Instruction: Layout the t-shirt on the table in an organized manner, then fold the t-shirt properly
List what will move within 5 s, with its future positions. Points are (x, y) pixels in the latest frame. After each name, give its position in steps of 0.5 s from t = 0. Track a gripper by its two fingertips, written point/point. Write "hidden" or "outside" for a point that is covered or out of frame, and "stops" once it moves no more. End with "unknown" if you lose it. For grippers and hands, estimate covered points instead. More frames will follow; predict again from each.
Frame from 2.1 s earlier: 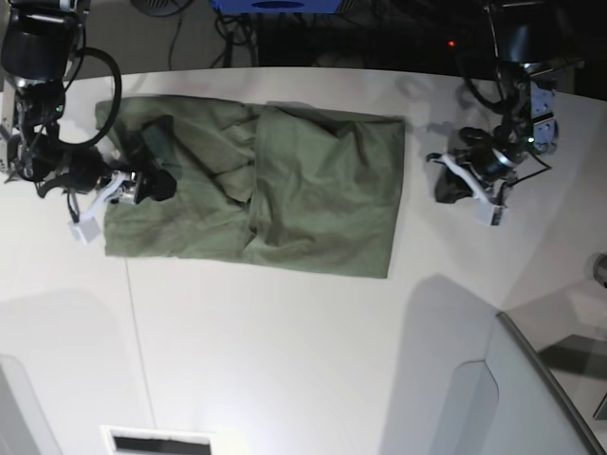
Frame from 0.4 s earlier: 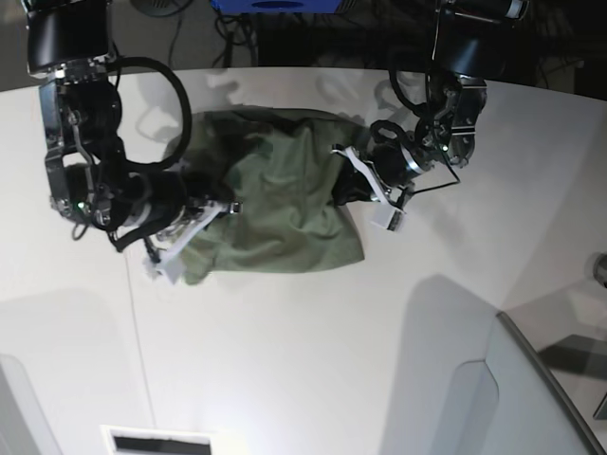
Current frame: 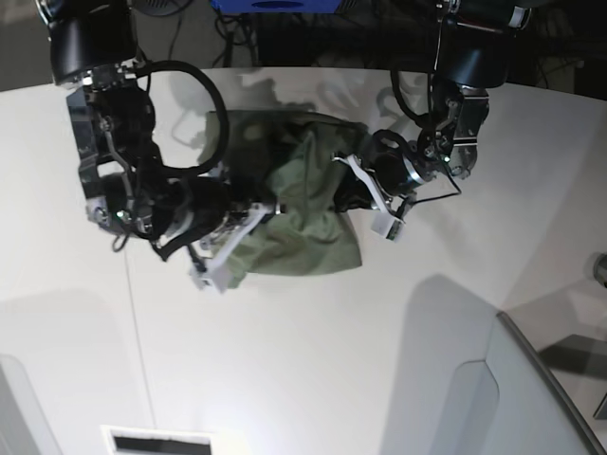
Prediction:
green t-shirt: (285, 194) (288, 195) (292, 196) (294, 197) (298, 197) (302, 195) (303, 194) (303, 191) (304, 188) stops
robot's left gripper: (335, 204)/(335, 204) (337, 210)/(337, 210) (337, 210)/(337, 210) (400, 221)/(400, 221) (421, 204)/(421, 204) (435, 199)/(435, 199) (513, 197)/(513, 197) (515, 198)/(515, 198) (516, 186)/(515, 186) stops
robot's right gripper: (277, 211)/(273, 211) (304, 198)/(301, 198) (324, 204)/(321, 204) (324, 203)/(321, 203) (327, 208)/(324, 208) (351, 192)/(323, 194) (380, 190)/(351, 194) (411, 193)/(382, 207) (275, 202)/(274, 202) (279, 203)/(278, 203) (335, 227)/(334, 226)

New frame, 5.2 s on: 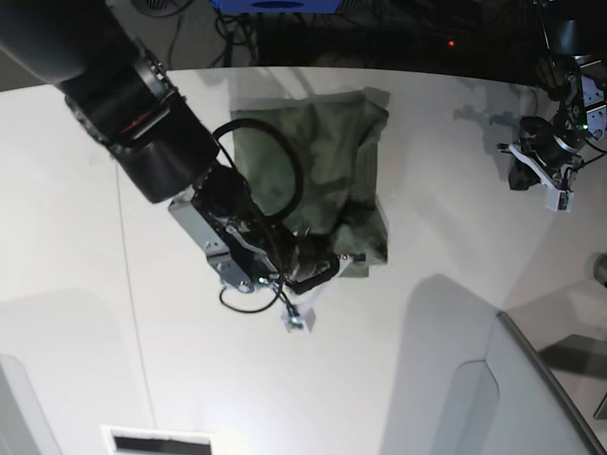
green t-shirt: (308, 188) (313, 189) (313, 189) (316, 189) (319, 189) (320, 189) (319, 189) (319, 189) (319, 189) (318, 195) (318, 200)
robot's left gripper: (515, 187)/(515, 187) (515, 188)/(515, 188) (516, 188)/(516, 188) (522, 200)/(521, 200) (497, 221)/(497, 221) (420, 260)/(420, 260) (391, 258)/(391, 258) (399, 274)/(399, 274) (384, 201)/(384, 201) (366, 131)/(366, 131) (403, 174)/(403, 174)
robot's right gripper: (332, 261)/(332, 261) (327, 259)/(326, 259) (359, 180)/(358, 180) (387, 160)/(386, 161) (376, 219)/(376, 219) (288, 256)/(288, 256) (249, 268)/(248, 268) (240, 274)/(240, 274) (294, 167)/(293, 167) (283, 136)/(282, 136) (282, 158)/(281, 159)

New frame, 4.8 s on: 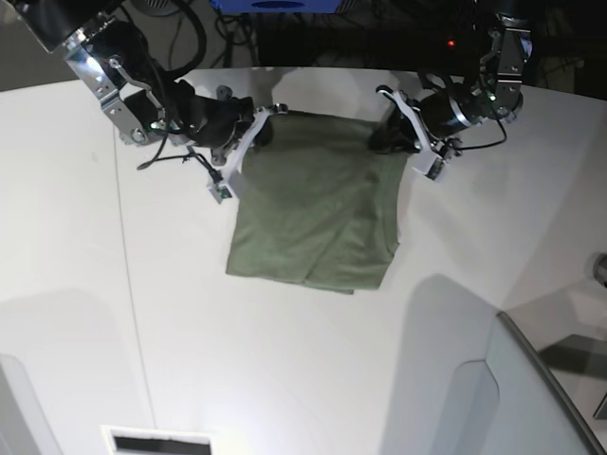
green t-shirt: (317, 200) (319, 200) (319, 199) (319, 199) (318, 199) (317, 199) (316, 198) (324, 198) (334, 199) (291, 205) (243, 207)
robot's left gripper: (379, 149)/(379, 149) (387, 183)/(387, 183) (418, 208)/(418, 208) (446, 156)/(446, 156) (468, 124)/(431, 128) (422, 149)/(389, 154) (396, 166)/(366, 172) (366, 168)/(363, 168) (415, 197)/(412, 195) (354, 231)/(352, 228) (292, 260)/(290, 256)
robot's right gripper: (275, 138)/(274, 138) (288, 162)/(288, 162) (283, 161)/(282, 161) (265, 158)/(265, 158) (271, 157)/(243, 165) (205, 210)/(177, 209) (183, 212)/(156, 210) (183, 212)/(155, 209) (182, 212)/(154, 209) (182, 202)/(155, 200) (182, 205)/(155, 202)

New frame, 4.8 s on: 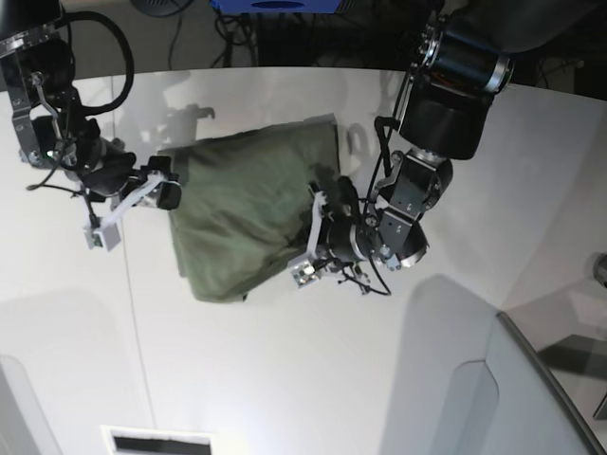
green t-shirt: (249, 206) (235, 209) (237, 209) (247, 217) stops
robot's left gripper: (304, 248)/(302, 245) (270, 260)/(269, 257) (283, 256)/(282, 253) (294, 310)/(274, 261) (279, 299)/(276, 291) (276, 183)/(276, 183) (309, 251)/(309, 251) (447, 157)/(447, 157) (437, 41)/(437, 41) (397, 11)/(397, 11) (393, 13)/(393, 13)
robot's right gripper: (182, 205)/(155, 202) (182, 205)/(155, 202) (177, 195)/(151, 192) (178, 195)/(152, 192) (181, 206)/(154, 203) (174, 196)/(173, 196) (187, 213)/(187, 213) (146, 117)/(146, 117) (96, 18)/(96, 18) outside outside

